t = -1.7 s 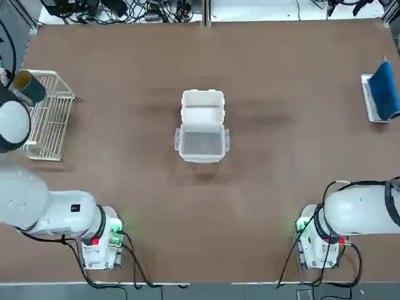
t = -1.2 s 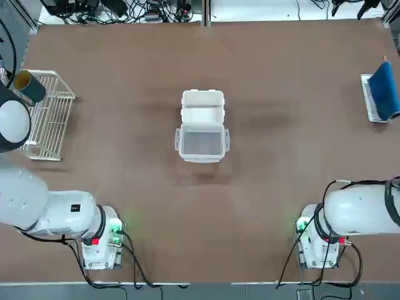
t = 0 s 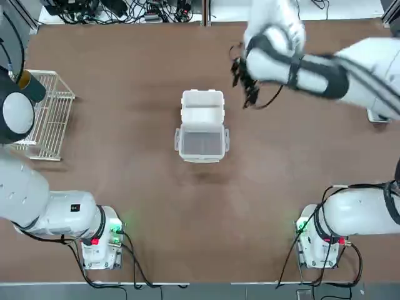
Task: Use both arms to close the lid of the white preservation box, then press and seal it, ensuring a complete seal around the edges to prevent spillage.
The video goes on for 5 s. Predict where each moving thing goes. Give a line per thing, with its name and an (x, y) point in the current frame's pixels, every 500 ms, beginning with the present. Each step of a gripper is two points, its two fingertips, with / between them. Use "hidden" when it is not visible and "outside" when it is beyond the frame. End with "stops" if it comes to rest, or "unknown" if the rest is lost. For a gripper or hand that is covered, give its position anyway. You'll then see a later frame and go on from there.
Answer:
white box with hinged lid: (202, 126) (202, 126) (202, 126) (202, 126) (202, 126) (202, 126) (202, 125) (202, 125) (202, 121) (202, 116) (202, 112)
left gripper: outside outside (116, 41)/(118, 39) (121, 44)/(123, 43) (126, 49)/(128, 48) (134, 55)/(136, 53) (139, 58)/(141, 56) (141, 58)/(142, 56) (142, 57)/(143, 55) stops
right gripper: (234, 86)/(244, 108) (221, 110)/(230, 134) (208, 135)/(215, 159) (205, 143)/(211, 166) (204, 148)/(209, 168) (204, 152)/(207, 165) (204, 153)/(206, 160) (204, 153)/(205, 157) (204, 143)/(204, 146) (203, 128)/(204, 131) (204, 111)/(205, 113)

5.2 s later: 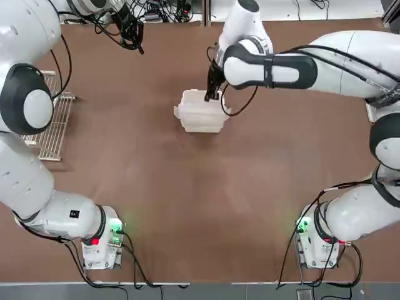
left gripper: (142, 54)/(144, 52) (141, 55)/(143, 53) (142, 55)/(144, 53) (149, 61)/(151, 59) (157, 75)/(159, 73) (165, 92)/(167, 90) (171, 100)/(173, 98) (174, 105)/(176, 103) stops
right gripper: (205, 99)/(206, 101) (209, 86)/(210, 88) (214, 72)/(216, 74) (221, 68)/(223, 70) (210, 82)/(212, 84) (206, 91)/(208, 93) (206, 93)/(208, 94) (206, 93)/(207, 94) (205, 92)/(206, 93) (203, 91)/(205, 92) (200, 92)/(201, 93)

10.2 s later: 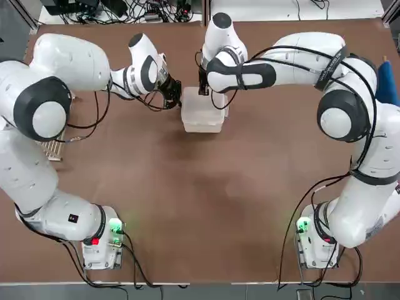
left gripper: (180, 107)/(182, 105) (177, 102)/(178, 100) (174, 93)/(176, 91) (180, 88)/(182, 86) (192, 86)/(194, 85) (207, 93)/(209, 92) (214, 97)/(216, 96) (216, 101)/(218, 99) stops
right gripper: (199, 94)/(200, 95) (199, 94)/(200, 95) (202, 93)/(203, 94) (214, 86)/(215, 88) (230, 80)/(231, 82) (238, 88)/(240, 90) (236, 94)/(238, 96) (233, 97)/(235, 99) (230, 103)/(232, 104) (227, 105)/(229, 107) (226, 107)/(228, 108)

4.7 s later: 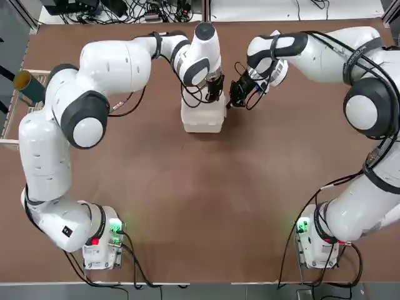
left gripper: (216, 101)/(218, 99) (216, 101)/(218, 99) (216, 101)/(218, 99) (216, 101)/(218, 99) (215, 99)/(217, 98) (215, 97)/(216, 96) (206, 85)/(208, 84) (193, 87)/(195, 86) (190, 95)/(192, 93) (189, 102)/(191, 101) (188, 108)/(190, 107)
right gripper: (226, 106)/(228, 108) (226, 107)/(228, 109) (225, 107)/(227, 109) (224, 107)/(226, 109) (224, 107)/(226, 109) (224, 107)/(226, 109) (229, 90)/(231, 92) (225, 64)/(227, 66) (218, 65)/(220, 67) (212, 73)/(214, 75) (206, 81)/(208, 82)

